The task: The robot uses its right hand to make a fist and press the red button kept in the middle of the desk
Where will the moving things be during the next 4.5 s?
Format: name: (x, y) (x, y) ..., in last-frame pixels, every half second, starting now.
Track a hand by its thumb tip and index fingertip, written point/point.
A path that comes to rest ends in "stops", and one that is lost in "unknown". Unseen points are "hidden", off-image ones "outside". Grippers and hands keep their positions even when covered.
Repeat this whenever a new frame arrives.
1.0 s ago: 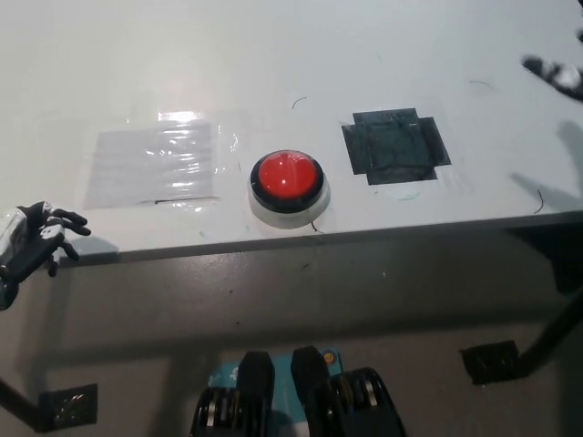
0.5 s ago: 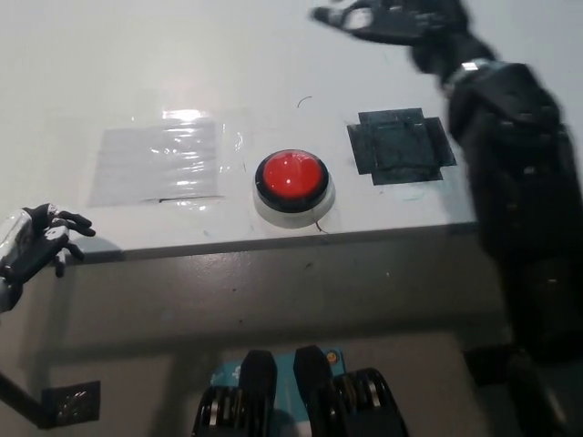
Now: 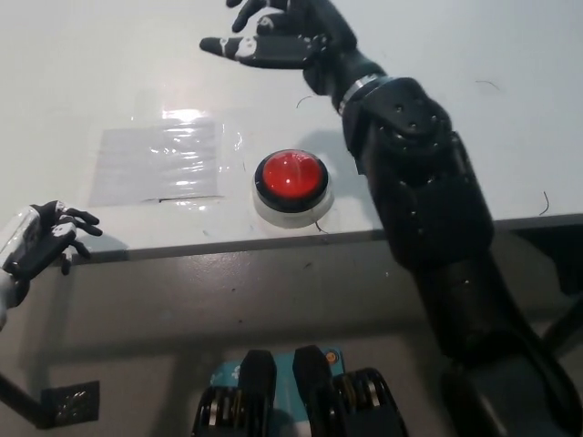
left hand: (88, 256)/(100, 233) (92, 247)/(106, 222) (93, 235)/(106, 212) (94, 224)/(106, 200) (93, 222)/(107, 198) (91, 228)/(105, 205) (91, 241)/(104, 218) (89, 248)/(103, 224) (88, 250)/(101, 225) (84, 248)/(96, 223)
right hand: (201, 44)/(228, 4) (199, 98)/(220, 62) (233, 148)/(253, 116) (244, 164)/(266, 135) (246, 166)/(269, 137) (254, 155)/(275, 125) (299, 92)/(323, 64) (393, 33)/(421, 13) (497, 100)/(534, 72) (552, 169)/(578, 144)

